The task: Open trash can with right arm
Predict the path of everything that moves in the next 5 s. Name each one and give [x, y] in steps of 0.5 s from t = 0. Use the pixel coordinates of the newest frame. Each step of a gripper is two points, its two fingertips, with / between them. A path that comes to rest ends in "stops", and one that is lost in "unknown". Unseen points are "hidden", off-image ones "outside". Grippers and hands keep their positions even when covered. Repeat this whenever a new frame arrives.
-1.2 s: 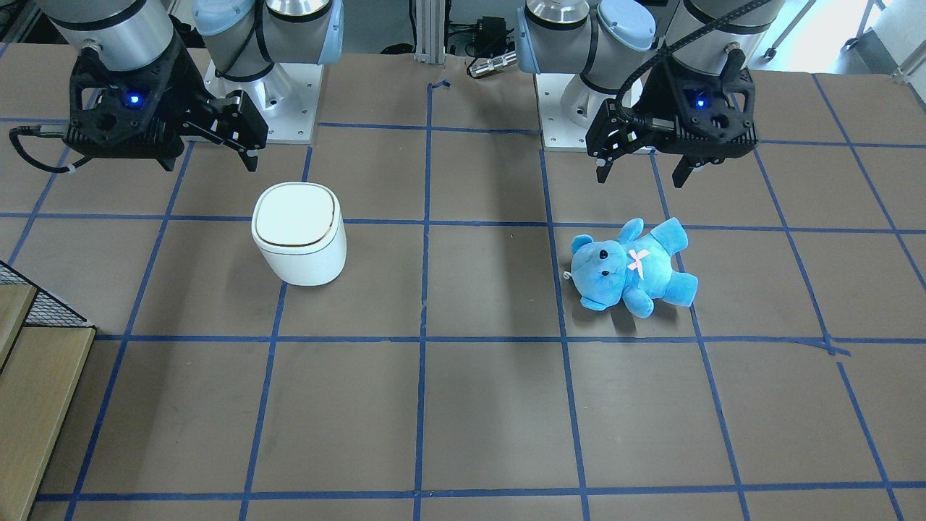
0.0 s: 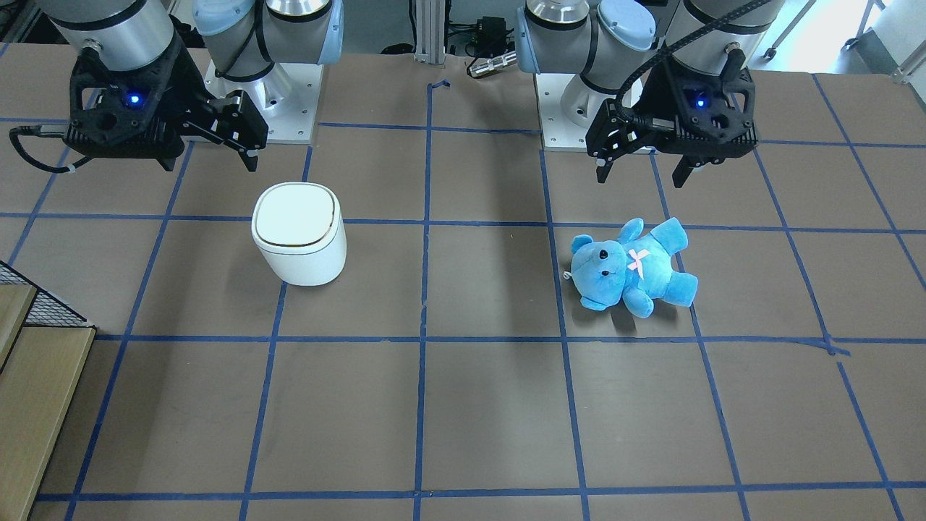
robot's right gripper: [251, 166]/[177, 165] [252, 166]/[178, 165] [255, 174]/[204, 173] [254, 205]/[254, 205] [275, 220]/[275, 220] [283, 203]/[283, 203] [286, 203]/[285, 203] [286, 210]/[286, 210] stops

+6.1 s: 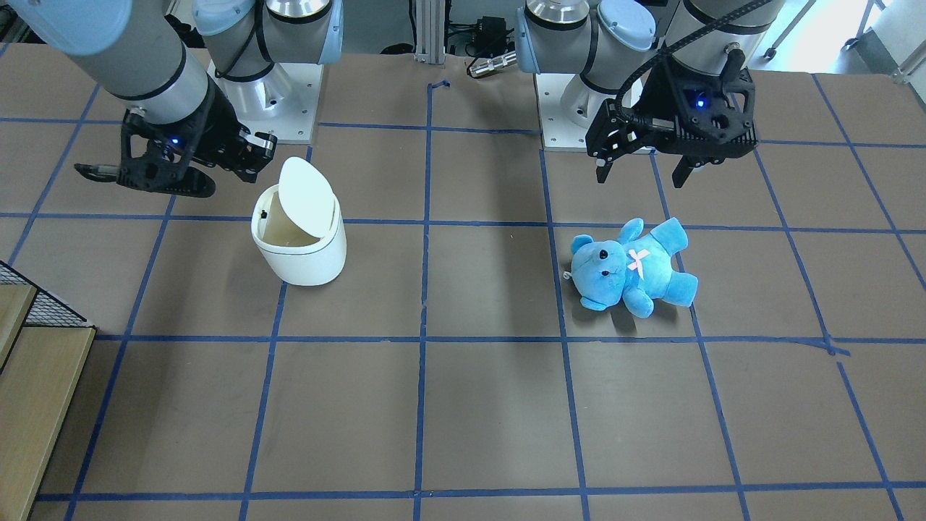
robot's right gripper: [239, 185]/[233, 184] [228, 219]/[169, 215] [243, 193]/[167, 188] [254, 171]/[180, 166] [251, 169]/[177, 163] [240, 168]/[165, 160] [226, 181]/[149, 173] [225, 181]/[148, 173] [226, 180]/[149, 173] [236, 178]/[160, 173] [238, 178]/[163, 172]

